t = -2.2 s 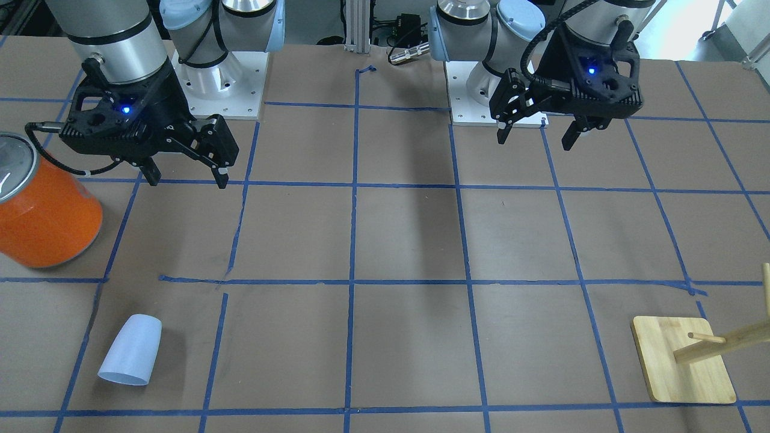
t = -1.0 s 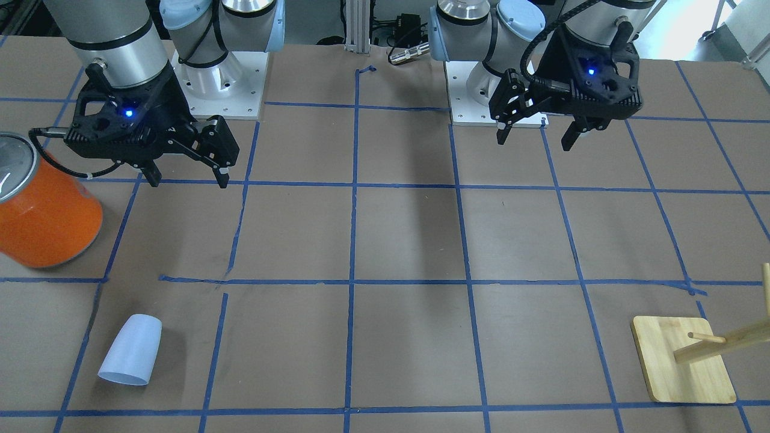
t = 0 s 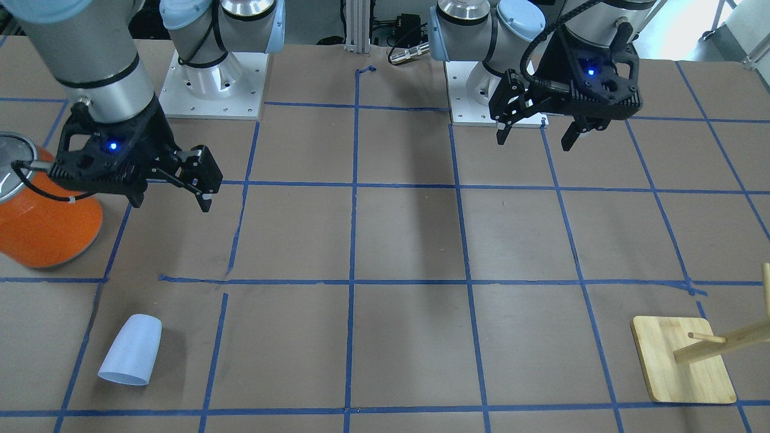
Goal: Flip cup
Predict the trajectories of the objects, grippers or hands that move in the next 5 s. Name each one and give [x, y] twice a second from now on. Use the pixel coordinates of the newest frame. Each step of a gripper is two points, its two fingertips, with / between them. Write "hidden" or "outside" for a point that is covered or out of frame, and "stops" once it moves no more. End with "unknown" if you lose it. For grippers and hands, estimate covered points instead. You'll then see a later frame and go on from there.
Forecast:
light blue cup: [131, 350] [131, 350] [131, 350] [134, 350] [143, 352] [179, 347] [266, 330] [352, 312] [390, 298] [392, 292] [392, 292]
robot's right gripper: [204, 207]/[142, 203] [134, 276]/[77, 265] [147, 335]/[97, 324] [164, 346]/[117, 339] [167, 348]/[128, 342] [195, 344]/[155, 344] [311, 307]/[277, 330] [381, 288]/[366, 320] [393, 282]/[386, 313] [391, 272]/[385, 304] [386, 265]/[380, 302]

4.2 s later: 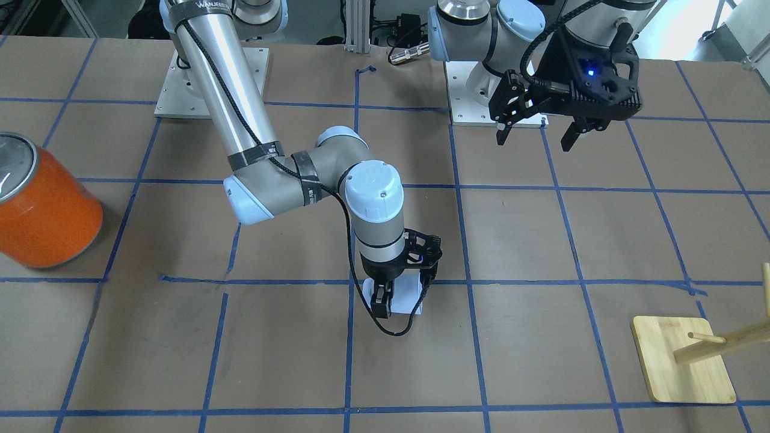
robot's left gripper: [560, 148]/[502, 142] [560, 148]/[502, 142] [560, 148]/[502, 142] [554, 149]/[496, 141] [532, 167]/[476, 153] [499, 214]/[456, 199] [455, 266]/[424, 251] [428, 288]/[407, 272] [424, 298]/[404, 283] [408, 297]/[391, 286] [400, 290]/[379, 280]
robot's right gripper: [392, 278]/[386, 310] [389, 270]/[383, 302] [380, 254]/[372, 294] [334, 218]/[313, 259] [257, 214]/[205, 248] [177, 198]/[103, 214] [167, 182]/[93, 182] [186, 165]/[119, 160] [196, 165]/[131, 161] stops

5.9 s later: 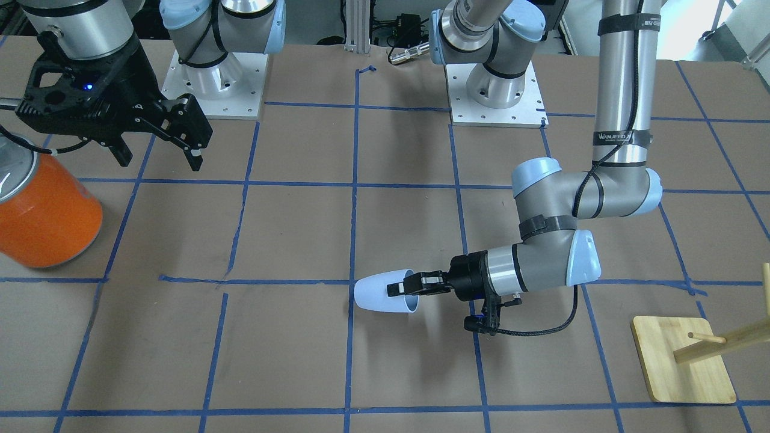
light blue cup: [386, 291] [436, 300] [506, 313] [557, 325] [556, 335] [555, 345] stops
robot's left gripper: [386, 290]/[385, 290] [408, 303]/[406, 303] [484, 315]/[482, 315] [572, 322]/[570, 322] [573, 332]/[570, 332] [542, 340]/[539, 339] [541, 345]/[538, 344] [540, 344]/[536, 343] [556, 347]/[522, 336] [574, 321]/[521, 306] [539, 227]/[482, 217]

